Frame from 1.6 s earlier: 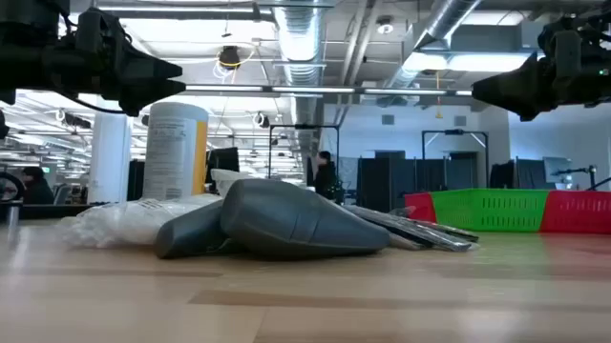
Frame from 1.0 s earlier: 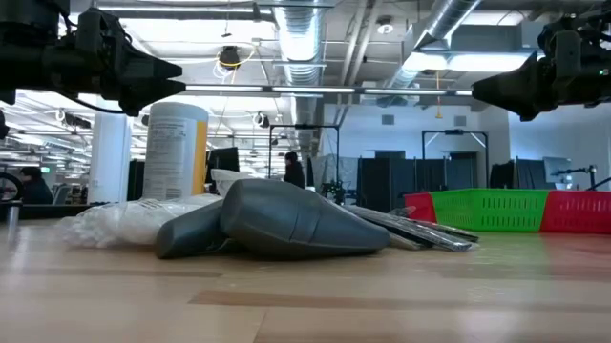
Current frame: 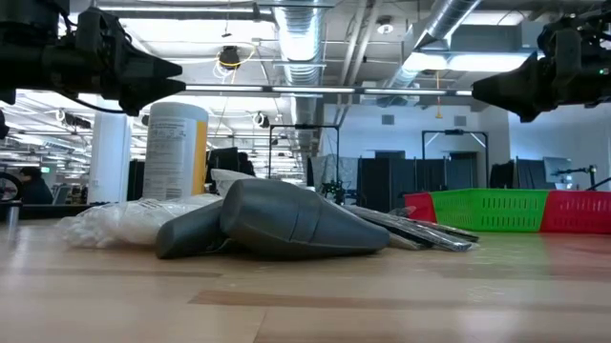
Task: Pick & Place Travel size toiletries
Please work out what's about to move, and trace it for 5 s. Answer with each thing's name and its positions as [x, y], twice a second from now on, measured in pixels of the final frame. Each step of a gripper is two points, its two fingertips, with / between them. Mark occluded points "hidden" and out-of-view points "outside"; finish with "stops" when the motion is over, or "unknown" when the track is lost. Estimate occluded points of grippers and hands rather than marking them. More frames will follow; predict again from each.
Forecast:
black comb in plastic wrap: [410, 228] [410, 228] [410, 228] [410, 228] [410, 228] [410, 228] [410, 228] [411, 228] [415, 229] [418, 230] [422, 231]
robot's left gripper: [186, 85]/[183, 72] [186, 84]/[182, 69] [185, 78]/[178, 61] stops
robot's right gripper: [472, 89]/[471, 95] [472, 74]/[471, 83] [462, 73]/[460, 81] [471, 146]/[468, 151] [469, 185]/[462, 191] [460, 219]/[452, 223] [447, 251]/[441, 248] [445, 258]/[443, 254] stops

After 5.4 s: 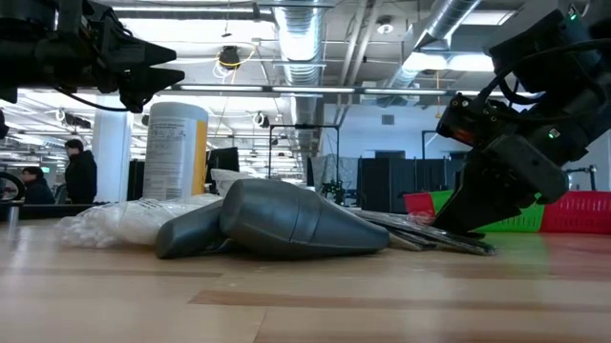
flat wrapped toiletry packet: [420, 223] [427, 222] [428, 214] [427, 186] [429, 158] [442, 154] [461, 152] [483, 157] [494, 160] hidden hidden
robot's right gripper: [441, 255]/[440, 253] [444, 243]/[442, 241] [436, 224]/[435, 224] [435, 193]/[435, 194] [432, 158]/[435, 161] [444, 158]/[450, 160] [463, 156]/[471, 157] [483, 161]/[492, 161] [498, 165]/[508, 164] [487, 162]/[507, 160] [461, 162]/[475, 162]

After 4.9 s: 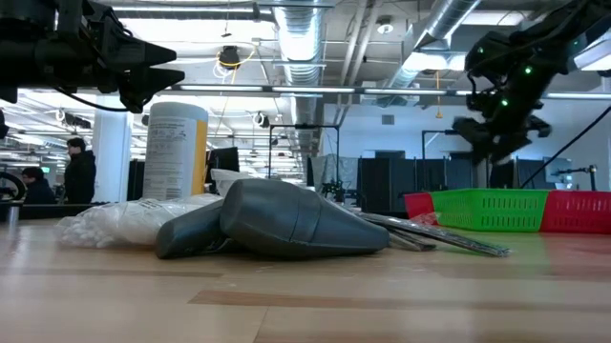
robot's right gripper: [470, 165]/[487, 163] [429, 146]/[437, 150] [429, 159]/[430, 161] [423, 200]/[421, 199] [418, 219]/[414, 217] [414, 232]/[408, 228] [404, 225]/[398, 221] [401, 223]/[395, 219] [401, 221]/[392, 218] [401, 229]/[393, 225] [377, 236]/[371, 231]

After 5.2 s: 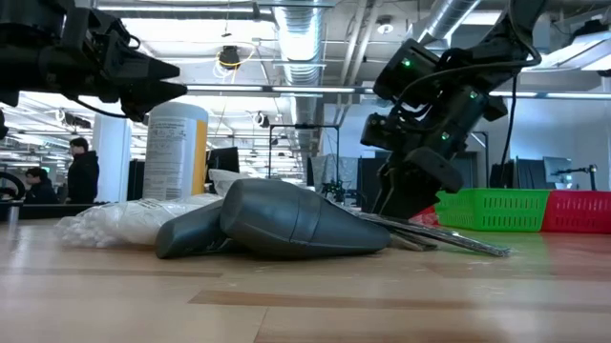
slim clear toiletry packet: [375, 216] [376, 216] [377, 215] [376, 211] [375, 205] [376, 174] [398, 146] [436, 149] [463, 159] [479, 164] hidden
robot's right gripper: [377, 236]/[372, 232] [377, 235]/[374, 233] [377, 235]/[374, 233] [376, 232]/[373, 230] [373, 219]/[370, 218] [370, 173]/[368, 174] [394, 145]/[396, 147] [434, 160]/[440, 161] [461, 172]/[470, 172] [465, 172]/[477, 172] [468, 170]/[473, 170]

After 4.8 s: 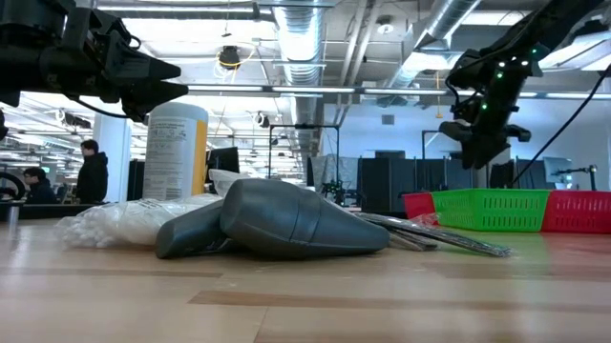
robot's right gripper: [466, 170]/[475, 170] [453, 169]/[458, 170] [416, 152]/[418, 155] [423, 126]/[423, 132] [450, 118]/[446, 128] [454, 185]/[450, 193] [438, 161]/[430, 182] [429, 163]/[419, 188] [428, 218]/[423, 233] [426, 240]/[423, 252] [424, 255]/[423, 260]

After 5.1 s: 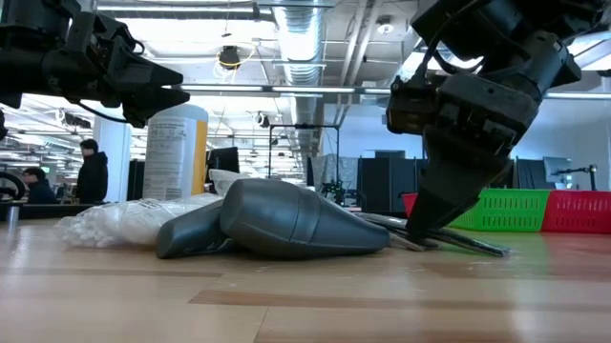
black comb in plastic wrap: [432, 233] [428, 220] [433, 191] [439, 163] [450, 138] [467, 135] [481, 144] [489, 151] [490, 160] [489, 172] [486, 185]
robot's right gripper: [425, 256]/[424, 261] [429, 261]/[429, 262] [438, 241]/[437, 242] [427, 179]/[426, 180] [438, 147]/[438, 147] [462, 152]/[462, 152] [480, 159]/[480, 159] [487, 163]/[487, 163] [487, 170]/[488, 170] [486, 182]/[486, 181] [490, 191]/[494, 189]

